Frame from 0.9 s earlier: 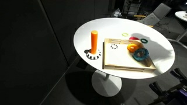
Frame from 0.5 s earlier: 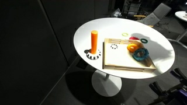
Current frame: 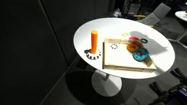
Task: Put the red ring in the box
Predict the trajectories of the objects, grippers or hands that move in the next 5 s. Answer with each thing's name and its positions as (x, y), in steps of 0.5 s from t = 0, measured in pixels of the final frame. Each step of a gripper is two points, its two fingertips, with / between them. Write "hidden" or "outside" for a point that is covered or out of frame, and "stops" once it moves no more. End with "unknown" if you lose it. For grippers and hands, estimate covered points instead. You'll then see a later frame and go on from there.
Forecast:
red ring: (134, 39) (134, 39) (134, 39) (134, 39) (134, 39) (134, 39) (134, 39) (134, 39) (135, 39) (135, 37) (134, 31)
gripper: outside (184, 6)/(171, 7) (168, 21)/(157, 22) (160, 28)/(149, 30) (153, 32)/(144, 34) (148, 34)/(139, 36) (145, 36)/(137, 38) (144, 37)/(136, 40) (141, 39)/(137, 40) (140, 37)/(137, 38) (139, 30)/(136, 31)

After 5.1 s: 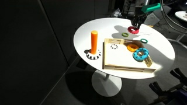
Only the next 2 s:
red ring: (133, 30) (136, 28) (132, 46) (129, 48) (129, 48)
gripper: (138, 29)/(135, 30) (139, 26)/(136, 27) (156, 17)/(149, 20) (178, 2)/(168, 5) outside

